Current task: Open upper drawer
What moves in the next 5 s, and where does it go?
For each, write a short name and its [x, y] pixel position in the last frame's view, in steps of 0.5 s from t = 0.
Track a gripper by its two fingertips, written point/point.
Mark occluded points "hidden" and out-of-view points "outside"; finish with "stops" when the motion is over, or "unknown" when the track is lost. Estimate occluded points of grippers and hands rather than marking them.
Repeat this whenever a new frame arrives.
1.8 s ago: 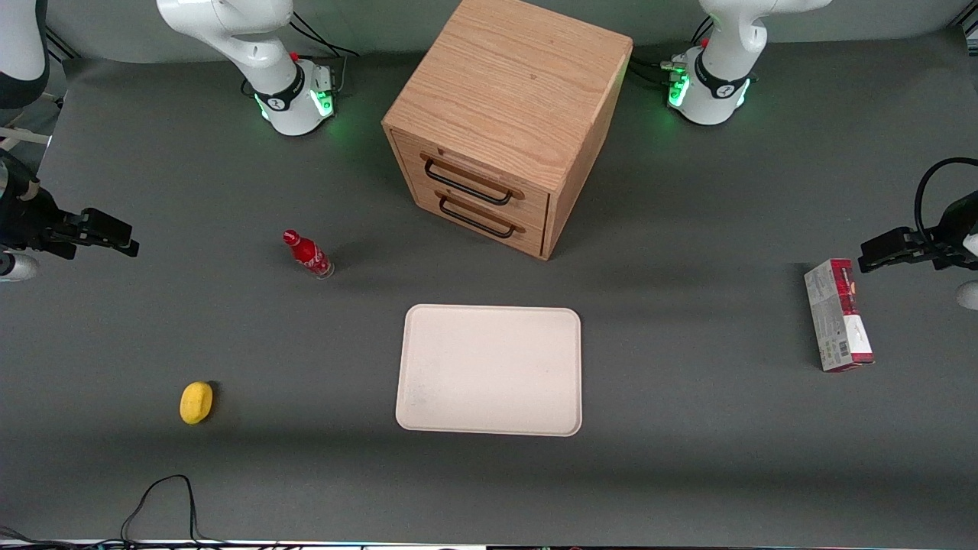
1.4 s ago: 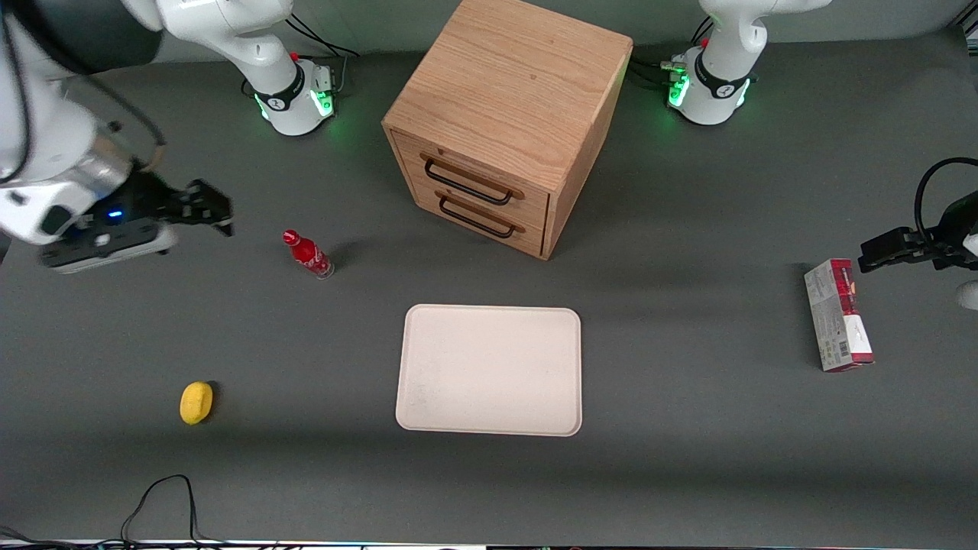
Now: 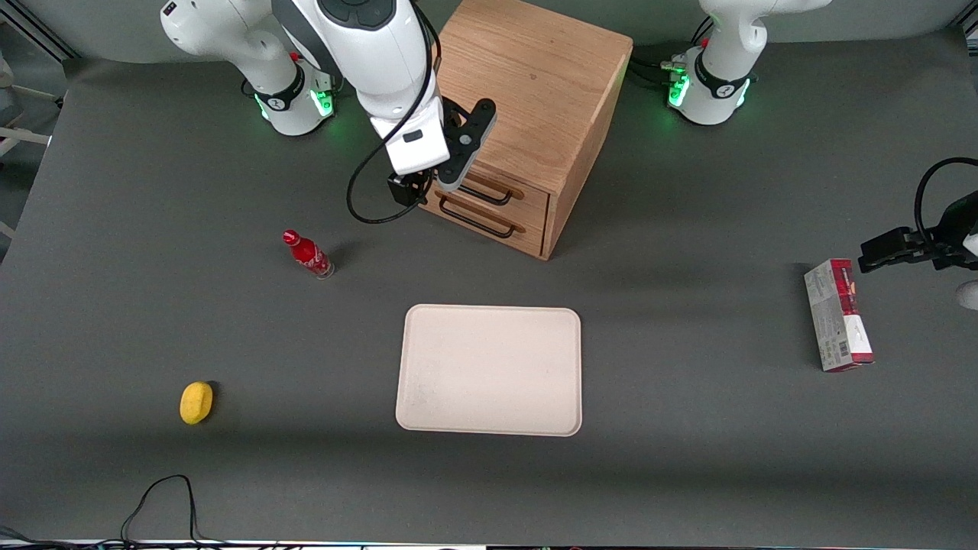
wooden upper drawer with black handle: [498, 124] [498, 124] [498, 124] [498, 124] [498, 124] [498, 124] [498, 124] [496, 129] [487, 145] [476, 166] [465, 187]
gripper: [422, 199]/[449, 153] [436, 192]/[460, 143] [437, 201]/[460, 155] [439, 215]/[461, 171] [441, 222]/[463, 179] [444, 228]/[464, 186] [447, 232]/[467, 191] [445, 236]/[466, 195] [431, 260]/[455, 219] [418, 284]/[445, 244] [402, 304]/[430, 263]

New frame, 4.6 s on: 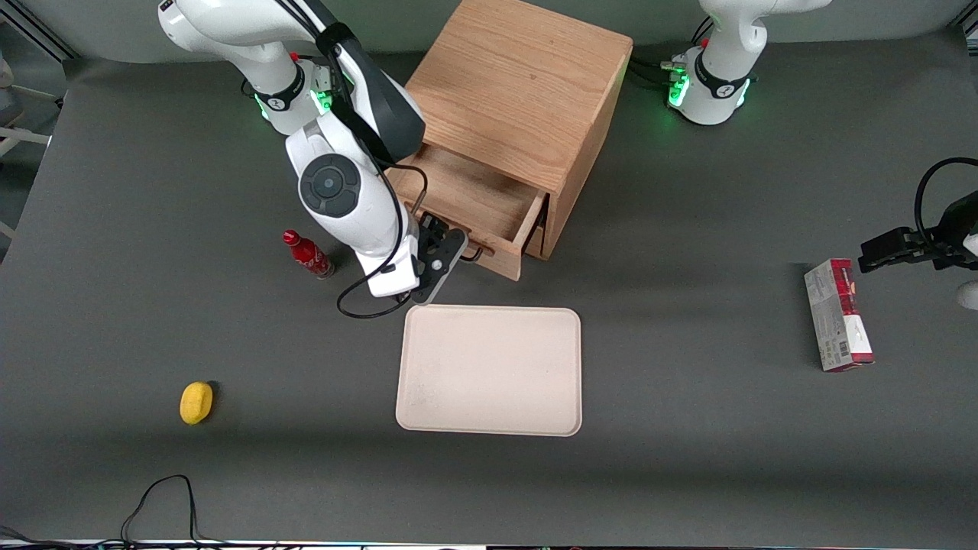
wooden upper drawer with black handle: [474, 171] [462, 192] [454, 208] [448, 219] [442, 230] stops
gripper: [414, 289]/[441, 249] [397, 308]/[426, 268] [384, 326]/[415, 286] [376, 335]/[408, 297] [366, 347]/[400, 309] [360, 350]/[394, 310] [317, 336]/[357, 291] [201, 314]/[256, 274] [92, 286]/[154, 266] [60, 266]/[117, 257] [75, 263]/[132, 258]

